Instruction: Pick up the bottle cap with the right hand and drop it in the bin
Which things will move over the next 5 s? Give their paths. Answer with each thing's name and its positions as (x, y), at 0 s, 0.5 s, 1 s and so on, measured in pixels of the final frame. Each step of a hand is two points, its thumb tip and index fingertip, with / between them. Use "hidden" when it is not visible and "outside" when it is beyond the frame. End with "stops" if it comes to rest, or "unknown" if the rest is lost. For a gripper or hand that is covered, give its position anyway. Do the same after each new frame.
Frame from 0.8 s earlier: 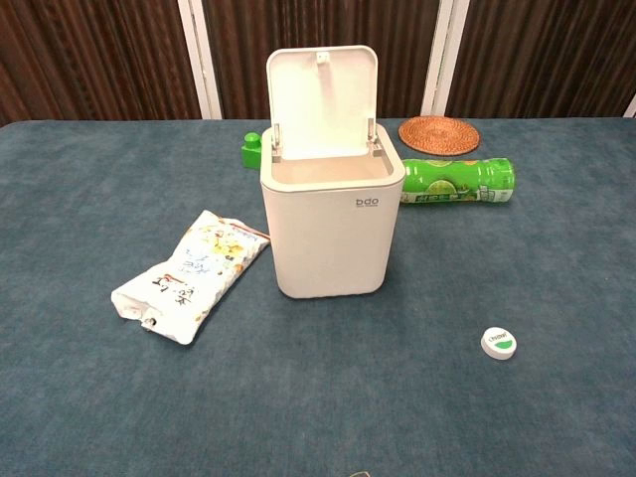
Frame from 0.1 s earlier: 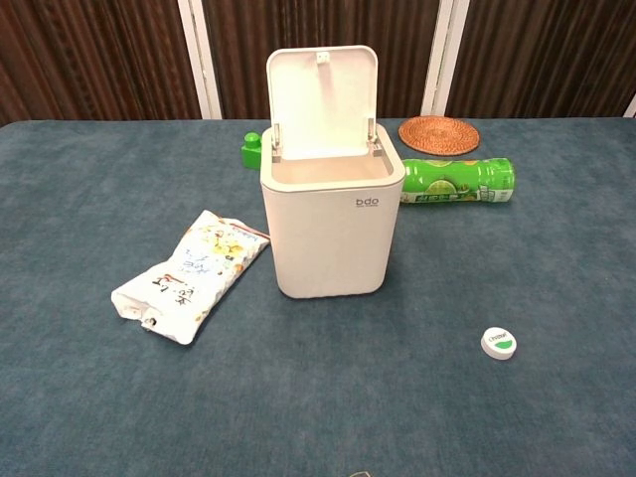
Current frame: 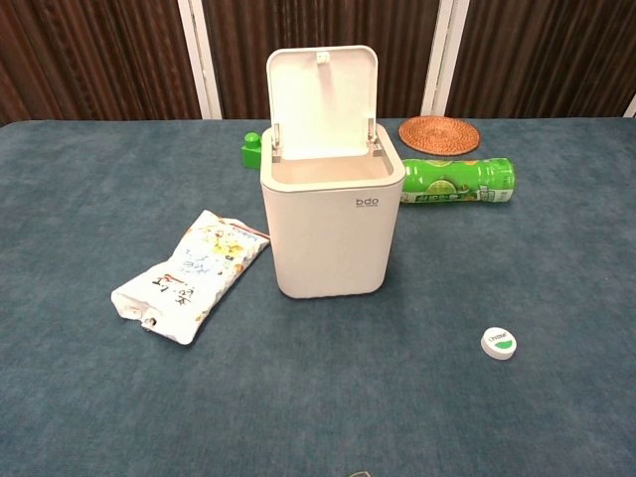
white and green bottle cap: (499, 343) (499, 343) (499, 343) (499, 343) (499, 343) (499, 343) (504, 342) (537, 267) (520, 166) (415, 140) hidden
robot hand: outside (634, 364)/(575, 296) (574, 367)/(524, 310) (550, 371)/(507, 319) (532, 367)/(496, 321) (518, 367)/(485, 327) (513, 361)/(494, 326) (542, 287)/(529, 248) (524, 188)/(515, 144) (418, 158)/(411, 120) (407, 146)/(383, 86)

